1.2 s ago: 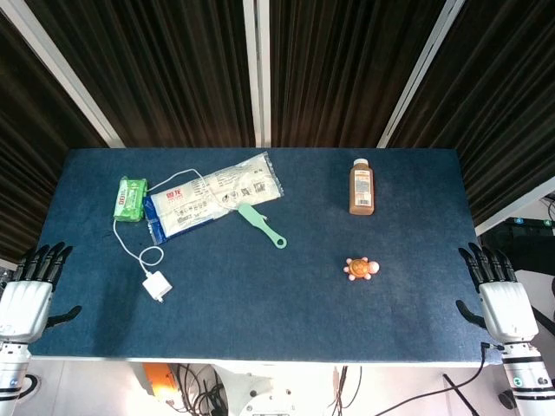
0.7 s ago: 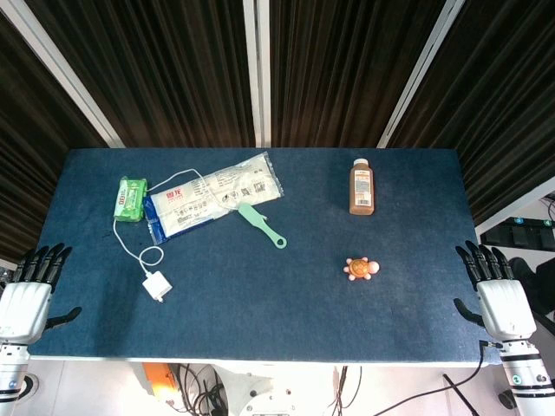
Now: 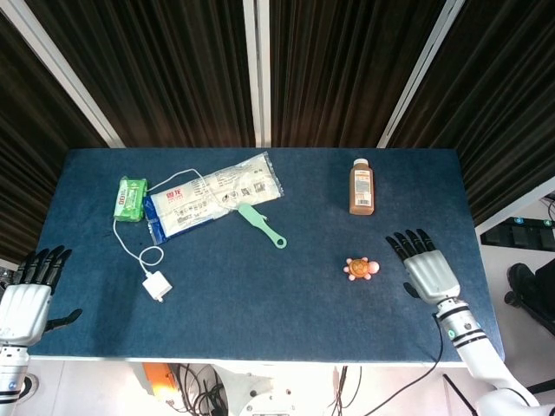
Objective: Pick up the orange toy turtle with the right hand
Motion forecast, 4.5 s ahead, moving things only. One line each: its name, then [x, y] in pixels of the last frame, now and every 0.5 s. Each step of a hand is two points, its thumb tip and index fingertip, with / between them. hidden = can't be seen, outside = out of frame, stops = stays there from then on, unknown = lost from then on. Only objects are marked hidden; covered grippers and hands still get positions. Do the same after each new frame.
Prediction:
right robot hand: [405, 283]/[387, 237] [377, 279]/[358, 241] [367, 277]/[354, 251] [362, 276]/[352, 256] [362, 278]/[353, 258] [367, 283]/[347, 248] [360, 280]/[345, 254] [354, 277]/[345, 260] [362, 277]/[349, 248] [376, 280]/[356, 232]

